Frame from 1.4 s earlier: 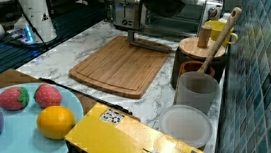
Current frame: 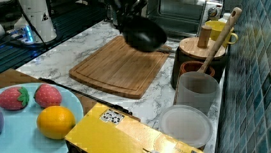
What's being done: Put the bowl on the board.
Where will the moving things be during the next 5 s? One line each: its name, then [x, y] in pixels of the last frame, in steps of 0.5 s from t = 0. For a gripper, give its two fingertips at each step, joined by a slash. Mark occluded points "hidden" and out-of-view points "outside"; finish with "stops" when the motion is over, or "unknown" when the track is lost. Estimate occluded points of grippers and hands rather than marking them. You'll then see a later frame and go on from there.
black bowl: [144, 34] [136, 41] [128, 48] [119, 55] [117, 61] [111, 66] [108, 68] stops
black robot gripper: [123, 31]/[126, 30] [115, 38]/[118, 36] [107, 44]/[111, 43] [99, 51]/[103, 50] [97, 57]/[100, 56] [89, 52]/[98, 54] [87, 49]/[99, 53] [91, 49]/[104, 52] [96, 48]/[107, 52] [101, 47]/[110, 51] [101, 46]/[111, 51]

